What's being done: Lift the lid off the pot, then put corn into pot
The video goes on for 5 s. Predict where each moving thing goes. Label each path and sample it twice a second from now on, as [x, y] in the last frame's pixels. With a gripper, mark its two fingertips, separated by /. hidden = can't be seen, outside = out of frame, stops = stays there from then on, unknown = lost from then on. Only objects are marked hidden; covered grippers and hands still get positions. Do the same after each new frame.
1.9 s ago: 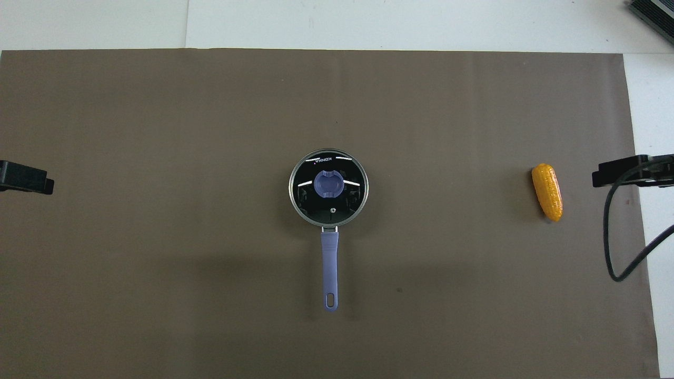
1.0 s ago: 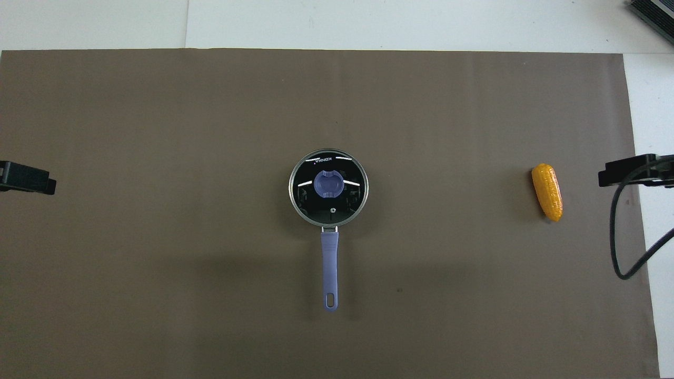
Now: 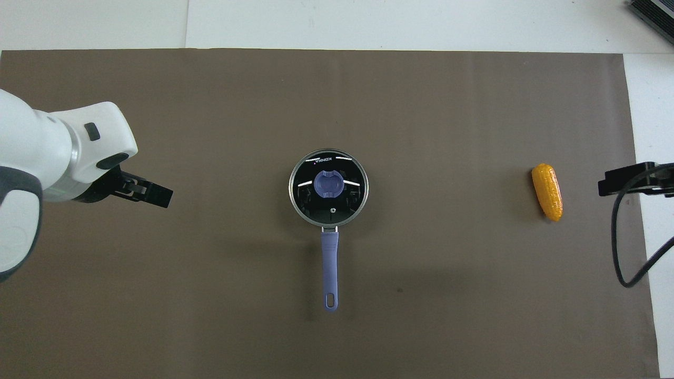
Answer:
yellow corn cob: [547, 192] [547, 192] [547, 192] [547, 192] [547, 192] [547, 192] [547, 192] [547, 192] [550, 193] [559, 174] [561, 174]
robot's left gripper: [158, 197]/[107, 182] [233, 196]/[186, 182] [304, 198]/[261, 191] [341, 191]/[298, 186] [347, 189]/[306, 184] [346, 188]/[306, 186] [350, 184]/[310, 183] [349, 182]/[309, 182] [347, 184]/[309, 183] [343, 186]/[312, 185] [342, 186]/[313, 185]
robot's right gripper: [667, 189]/[605, 188] [630, 172]/[574, 171] [602, 164]/[557, 163] [581, 162]/[541, 166] [569, 186]/[533, 189] [566, 177]/[531, 185] [563, 177]/[529, 186] [553, 184]/[534, 189] [555, 176]/[541, 180] [561, 165]/[546, 169] [593, 167]/[575, 172]

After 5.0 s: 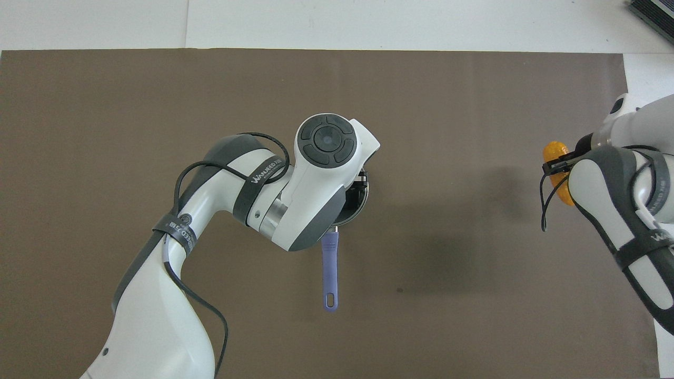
glass lid with blue knob: [329, 187] [330, 186] [327, 182] [260, 164] [155, 155] [120, 163] [122, 176] [127, 187] [128, 188] stops
yellow corn cob: [561, 174] [596, 182] [570, 184] [514, 182] [442, 184] [401, 187] [359, 181] [327, 176] [327, 180] stops
robot's left gripper: [342, 186]/[313, 185] [342, 185]/[314, 184] [329, 171]/[298, 172] [232, 148]/[201, 144] [154, 152]/[125, 144] [121, 169]/[93, 160] [127, 183]/[101, 175] [129, 187]/[104, 180] [131, 187]/[105, 182] [133, 189]/[100, 184] [126, 174]/[86, 167]
robot's right gripper: [593, 167]/[575, 172] [600, 173]/[580, 178] [547, 174]/[527, 179] [504, 169]/[485, 174] [440, 172]/[422, 178] [378, 173]/[361, 179] [337, 174]/[321, 180] [335, 163]/[319, 168] [334, 171]/[319, 176] stops

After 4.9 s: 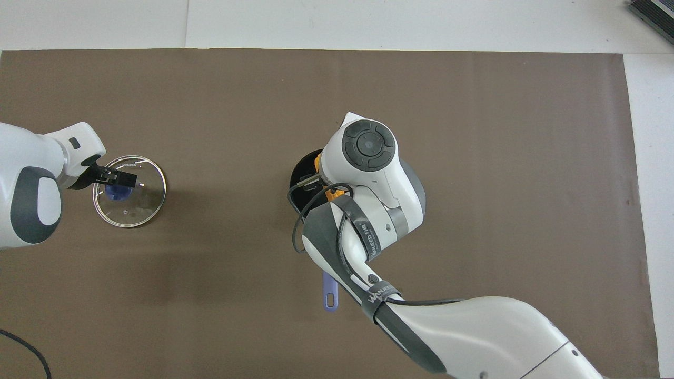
robot's left gripper: [129, 180]/[90, 174] [124, 166]/[83, 161] [120, 154]/[74, 156] [86, 153]/[33, 157] [57, 161]/outside [55, 170]/outside stops
robot's right gripper: [335, 175]/[321, 180] [330, 180]/[315, 184] [329, 183]/[314, 187] [331, 184]/[315, 187] [337, 182]/[313, 187] [339, 177]/[312, 181] [365, 167]/[324, 172] [408, 151]/[362, 153] [510, 151]/[458, 146] [570, 164]/[513, 156] [651, 182]/[588, 178]

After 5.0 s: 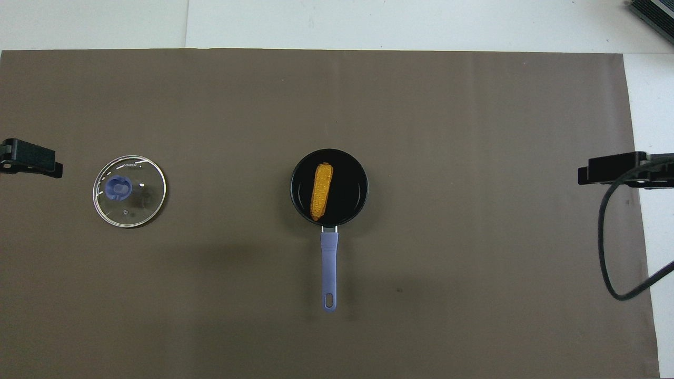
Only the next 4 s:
robot's right gripper: [651, 182]/[588, 178] [648, 185]/[587, 180] [652, 185]/[590, 180] [672, 184]/[610, 180] outside/[610, 183] [668, 183]/[604, 184] [668, 183]/[604, 184] [669, 184]/[606, 184] outside/[611, 184]

